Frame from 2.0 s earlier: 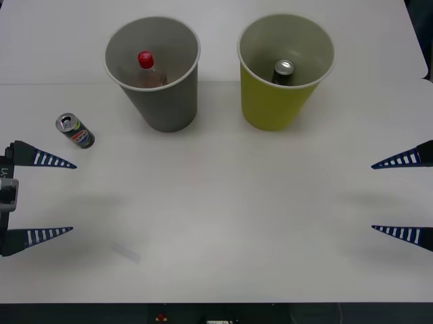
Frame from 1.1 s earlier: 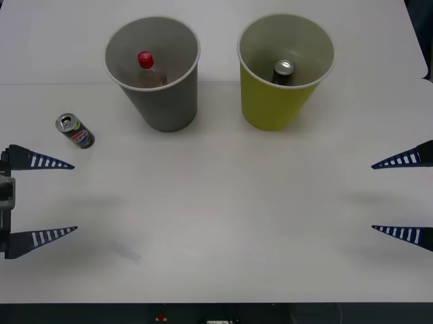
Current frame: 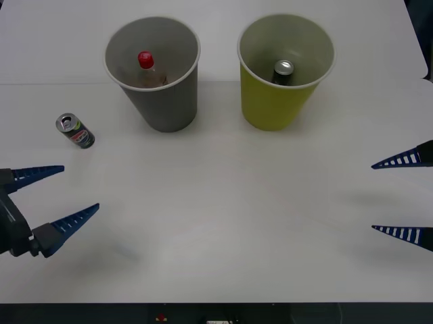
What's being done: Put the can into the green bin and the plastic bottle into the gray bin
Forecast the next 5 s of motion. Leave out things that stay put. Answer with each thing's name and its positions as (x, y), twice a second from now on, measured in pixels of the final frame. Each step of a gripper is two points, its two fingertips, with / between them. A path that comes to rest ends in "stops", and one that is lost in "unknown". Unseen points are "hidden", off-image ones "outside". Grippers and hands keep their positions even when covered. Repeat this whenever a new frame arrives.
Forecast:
robot's left gripper: (94, 207)/(62, 171) (97, 200)/(66, 188) (90, 195)/(65, 195) (76, 198)/(52, 192) (63, 191)/(31, 186) (67, 179)/(29, 176) (80, 162)/(43, 161) (89, 148)/(53, 148) (100, 134)/(65, 137) (106, 125)/(72, 129) (99, 125)/(79, 128)

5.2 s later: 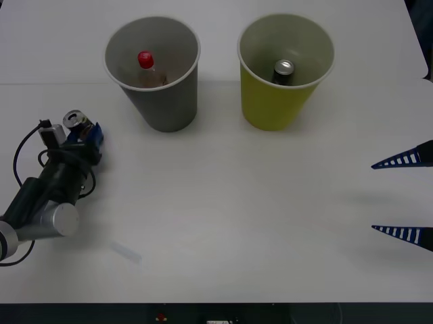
black Pepsi can: (83, 128) (86, 128) (89, 127) (80, 130) (69, 131) (59, 125) (53, 122) (65, 101) (120, 71) (177, 40) (235, 21)
robot's left gripper: (94, 126)/(84, 127) (93, 124)/(91, 125) (97, 124)/(95, 124) (93, 127)/(91, 127) (83, 131)/(81, 130) (75, 127)/(74, 126) (72, 127)/(71, 126) (82, 109)/(81, 108) (126, 80)/(124, 79) (177, 44)/(175, 42) (240, 26)/(238, 24)

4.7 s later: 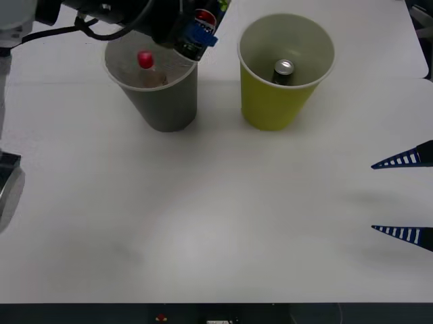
black Pepsi can: (204, 26) (253, 20) (280, 22) (298, 25) (302, 28) (283, 79) stops
robot's left gripper: (209, 32)/(207, 30) (260, 23)/(257, 21) (284, 25)/(281, 22) (297, 27)/(295, 25) (303, 34)/(292, 23) (311, 45)/(279, 11) (281, 33)/outside (243, 32)/outside (196, 73)/(173, 27) (151, 134)/(134, 81) (122, 179)/(112, 121)

